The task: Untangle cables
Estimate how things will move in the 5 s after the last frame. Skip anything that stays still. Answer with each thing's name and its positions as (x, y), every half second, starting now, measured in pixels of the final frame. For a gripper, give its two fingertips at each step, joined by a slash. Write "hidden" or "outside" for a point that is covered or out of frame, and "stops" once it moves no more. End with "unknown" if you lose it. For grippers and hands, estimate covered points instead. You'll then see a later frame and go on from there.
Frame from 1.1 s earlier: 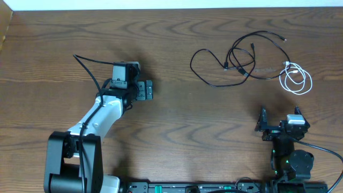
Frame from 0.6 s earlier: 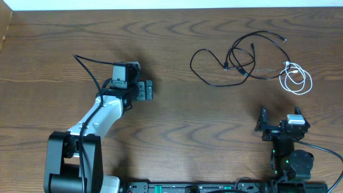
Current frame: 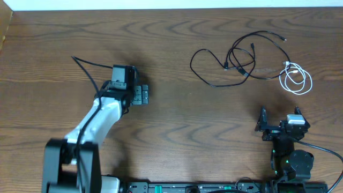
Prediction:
robot's left gripper: (121, 92)/(144, 93) (103, 75)/(133, 78) (97, 102)/(127, 103) (89, 103)/(121, 103) (107, 102)/(136, 107) (108, 108)/(135, 110) stops

